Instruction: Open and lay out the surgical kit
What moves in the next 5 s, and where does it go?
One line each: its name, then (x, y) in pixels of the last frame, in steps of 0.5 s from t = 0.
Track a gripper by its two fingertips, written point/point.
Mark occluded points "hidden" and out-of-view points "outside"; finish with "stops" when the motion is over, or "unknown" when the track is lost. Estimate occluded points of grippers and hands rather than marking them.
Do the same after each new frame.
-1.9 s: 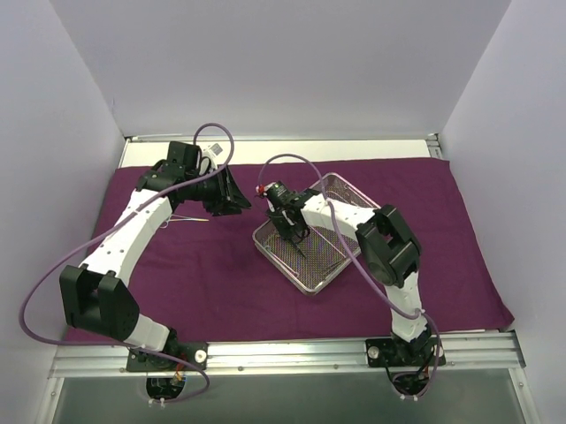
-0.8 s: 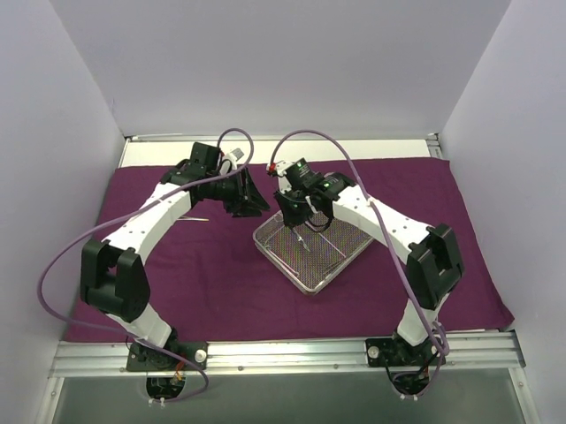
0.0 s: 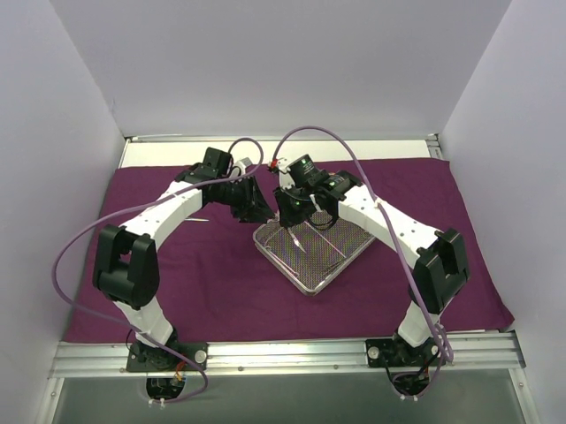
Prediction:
steel surgical scissors: (291, 234) (278, 232) (232, 224) (195, 230) (180, 230) (180, 233) (180, 236) stops
robot's left gripper: (267, 221)/(275, 216) (275, 215)/(275, 215) (199, 201)/(199, 201) (175, 224)/(175, 224) (162, 231)/(162, 231) (163, 237)/(163, 237) (162, 243)/(163, 238) (151, 250)/(158, 226) (166, 233)/(184, 213) (198, 211)/(218, 200) (215, 212)/(237, 206)
robot's right gripper: (283, 225)/(284, 224) (280, 222)/(284, 219) (295, 209)/(306, 204) (296, 214)/(307, 210) (296, 217)/(307, 213) (296, 218)/(307, 214) (296, 218)/(307, 214) (301, 215)/(313, 213) (340, 209)/(354, 211) (336, 221)/(349, 217) (341, 222)/(350, 219)

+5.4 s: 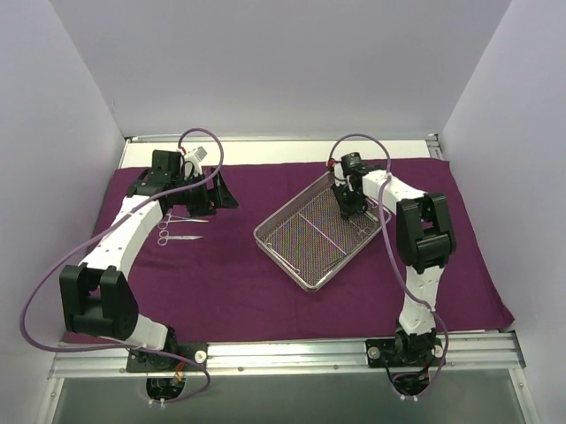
small ring-handled steel clamp: (357, 226) (346, 220) (326, 213) (312, 207) (306, 206) (304, 206) (299, 210) (288, 219) (283, 240) (281, 249) (281, 252)
robot's left gripper: (217, 212)/(238, 205) (225, 212)/(244, 203) (255, 209)/(270, 202) (280, 216)/(292, 212) (287, 217)/(299, 214) (296, 218)/(298, 217) (294, 221)/(294, 221) (280, 235)/(280, 235) (274, 254)/(274, 254) (273, 260)/(274, 260) (275, 264)/(275, 264)
robot's right gripper: (343, 217)/(344, 216) (341, 206)/(342, 206) (319, 194)/(320, 194) (312, 188)/(313, 188) (307, 188)/(307, 188) (304, 188)/(305, 188) (302, 190)/(310, 190) (301, 210)/(309, 202) (299, 232)/(300, 219) (296, 237)/(293, 224) (288, 245)/(283, 233)

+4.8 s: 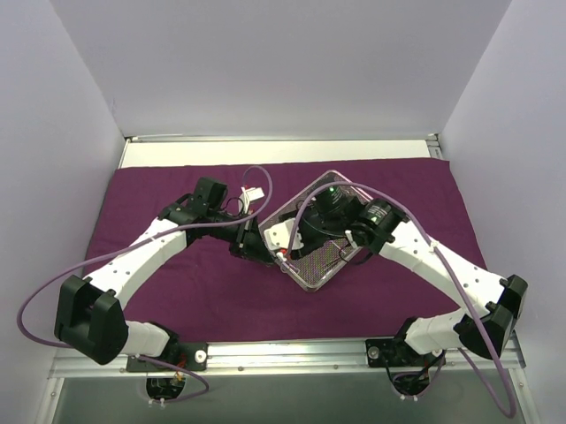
small ring-handled steel clamp: (281, 252) hidden hidden hidden (264, 226) (260, 225) (256, 223) (251, 223) (219, 212) (193, 197) (187, 192)
robot's left gripper: (273, 262)/(273, 262) (274, 266)/(274, 266) (269, 268)/(274, 266) (255, 247)/(265, 243) (253, 237)/(264, 234) (257, 240)/(257, 240) (250, 233)/(251, 233) (250, 229)/(250, 229) (212, 211)/(212, 211) (181, 199)/(181, 199) (178, 190)/(178, 190)
robot's right gripper: (292, 240)/(288, 228) (286, 248)/(282, 239) (290, 252)/(289, 251) (295, 254)/(295, 253) (282, 244)/(282, 243) (281, 243)/(281, 242) (275, 239)/(275, 238) (270, 242)/(270, 240) (280, 229)/(292, 212) (290, 221)/(302, 206) (298, 214)/(311, 200)

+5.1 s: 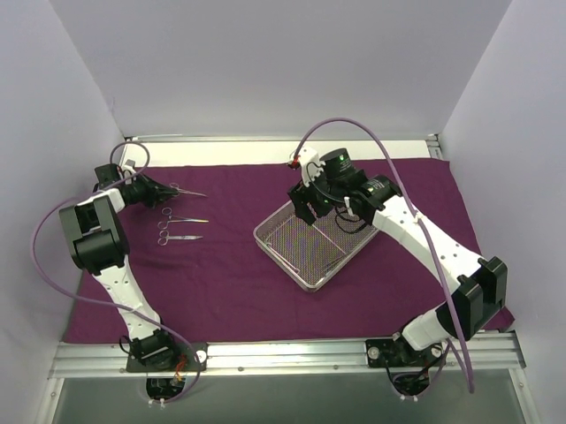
robot's left gripper: (178, 192)/(178, 192) (177, 197)/(177, 196) (176, 199)/(176, 197) (168, 206)/(177, 187) (159, 203)/(171, 184) (165, 165)/(189, 154) (194, 199)/(219, 191) (227, 207)/(253, 206) (238, 211)/(263, 211) (240, 216)/(266, 216) (246, 226)/(269, 225)
robot's right gripper: (298, 214)/(311, 201) (297, 215)/(309, 202) (297, 215)/(309, 202) (297, 216)/(309, 203) (296, 217)/(307, 204) (303, 200)/(329, 186) (345, 207)/(354, 204) (358, 209)/(362, 208) (354, 210)/(362, 206) (353, 206)/(361, 202) (339, 210)/(348, 205)

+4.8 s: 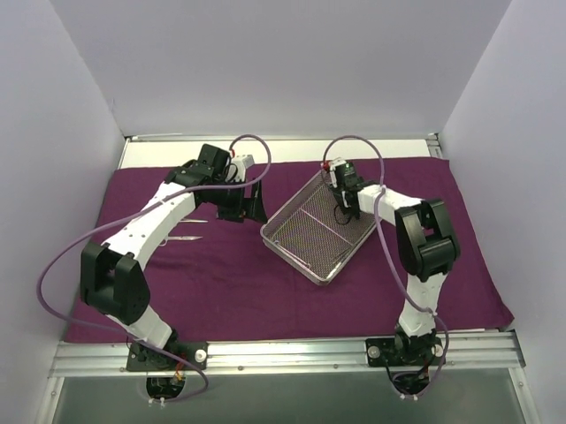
wire mesh instrument tray: (326, 224) (326, 224) (326, 224) (326, 224) (325, 226) (325, 227) (323, 226) (321, 228) (317, 238) stops
flat steel tweezers: hidden (363, 201) (363, 201) (363, 201) (361, 199) (358, 188) (352, 186) (326, 203) (310, 218) stops
robot's left gripper: (244, 222)/(267, 222) (249, 236)/(272, 235) (251, 236)/(274, 235) (251, 238)/(274, 236) (255, 239)/(278, 236) (258, 237)/(280, 233) (257, 231)/(280, 227) (256, 223)/(280, 219) (252, 224)/(276, 221) (242, 217)/(266, 213) (236, 206)/(261, 202)
robot's right gripper: (347, 208)/(349, 207) (353, 186)/(373, 181) (372, 204)/(393, 206) (377, 216)/(389, 219) (379, 212)/(381, 213) (383, 197)/(384, 198) (377, 201)/(378, 202) (373, 189)/(374, 190) (367, 203)/(371, 204) (350, 194)/(370, 194) (337, 228)/(348, 229)

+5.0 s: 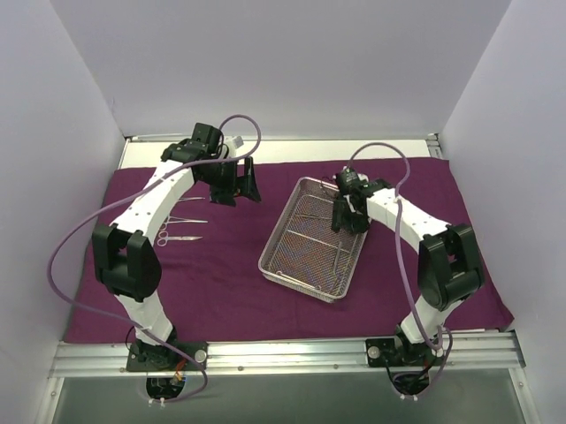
slim steel tweezers: (337, 260) (337, 260) (337, 260) (323, 228) (305, 201) (289, 200) (285, 200) (241, 209) (178, 244) (177, 232) (181, 240)
robot's left gripper: (236, 205)/(260, 200) (232, 199)/(258, 194) (229, 201)/(254, 197) (234, 208)/(258, 202) (267, 205)/(289, 201) (275, 208)/(291, 206) (282, 211)/(286, 210) (259, 205)/(259, 205) (178, 248)/(179, 248) (175, 244)/(175, 244) (186, 245)/(186, 245)
robot's right gripper: (337, 233)/(348, 234) (332, 248)/(340, 249) (336, 256)/(337, 256) (324, 215)/(325, 215) (296, 191)/(297, 192) (286, 195)/(287, 196) (283, 195)/(284, 195) (284, 180)/(310, 190) (301, 191)/(330, 195) (304, 195)/(333, 195) (305, 195)/(334, 195)

